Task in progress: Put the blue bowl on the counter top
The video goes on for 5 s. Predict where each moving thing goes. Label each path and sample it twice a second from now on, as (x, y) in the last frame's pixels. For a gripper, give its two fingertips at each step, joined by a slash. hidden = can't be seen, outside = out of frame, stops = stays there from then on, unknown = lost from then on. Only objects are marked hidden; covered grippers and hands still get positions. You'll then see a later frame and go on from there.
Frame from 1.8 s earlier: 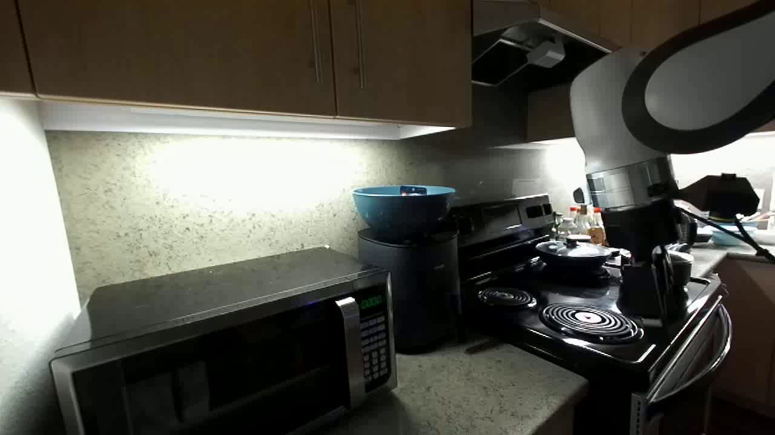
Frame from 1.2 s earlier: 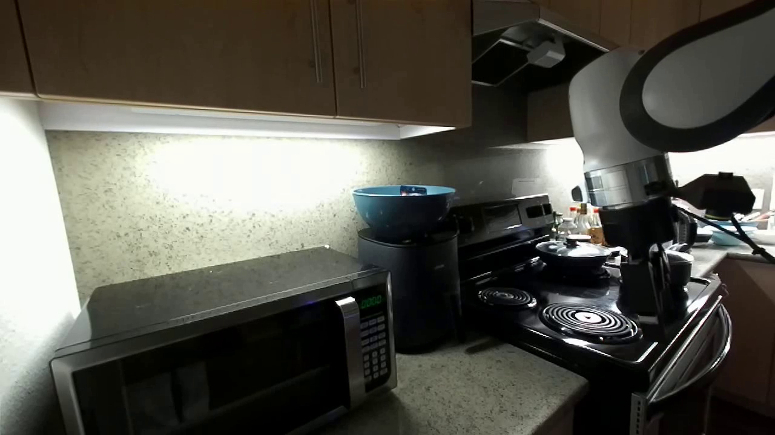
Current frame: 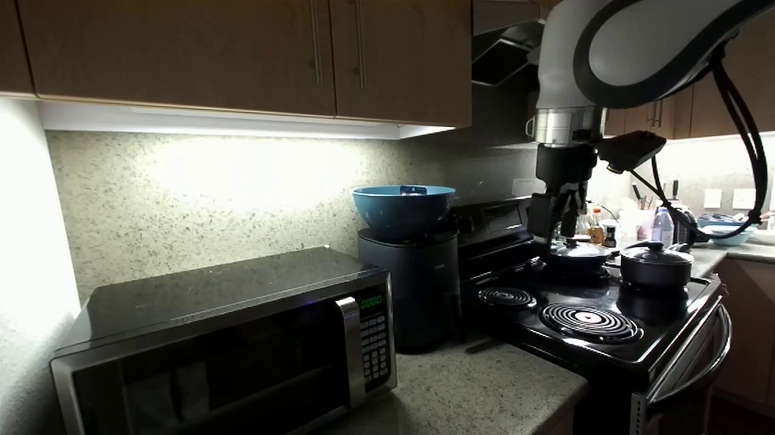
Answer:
gripper: (567, 238)/(543, 255) (513, 214)/(476, 224) (508, 215)/(471, 225) (510, 223)/(468, 221) (502, 220)/(460, 214) (487, 200)/(450, 187) (463, 191)/(428, 178) (466, 199)/(435, 183) (453, 208)/(432, 196) (444, 209)/(437, 204) (445, 209)/(442, 208)

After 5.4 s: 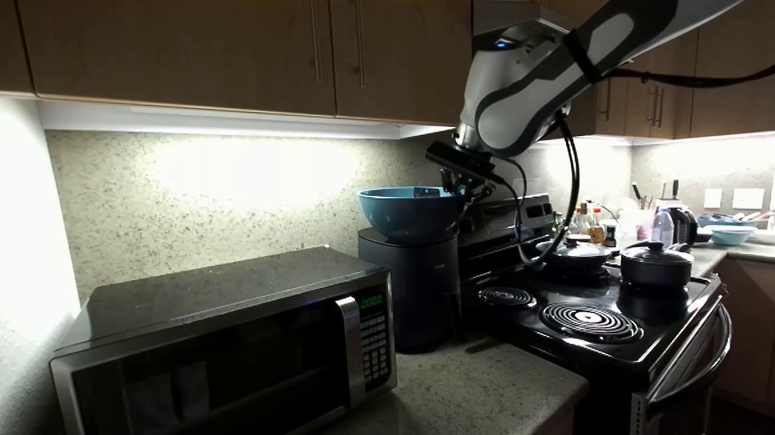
blue bowl with snack packets: (413, 214) (418, 215) (423, 217) (428, 219) (432, 224) (432, 225) (452, 271) (478, 324) (479, 352) (471, 358) (478, 359)
gripper: (462, 212)/(459, 210) (479, 215)/(477, 214) (479, 222)/(476, 220) (483, 234)/(480, 232) (488, 239)/(484, 238) (487, 240)/(484, 238) (507, 270)/(503, 268) (559, 333)/(554, 331) (549, 335)/(544, 333) (539, 362)/(534, 360) (556, 364)/(551, 362)

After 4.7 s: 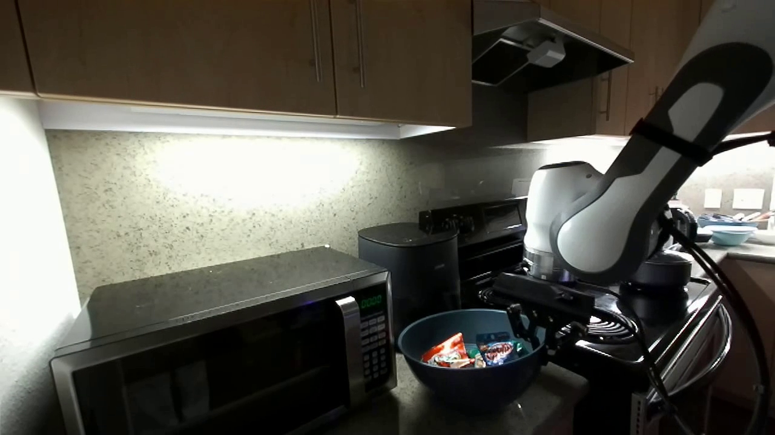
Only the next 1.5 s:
blue bowl with snack packets: (471, 359) (484, 359) (497, 359) (499, 359)
gripper: (543, 363)/(538, 361) (570, 370)/(561, 367) (598, 380)/(563, 366) (588, 344)/(541, 324)

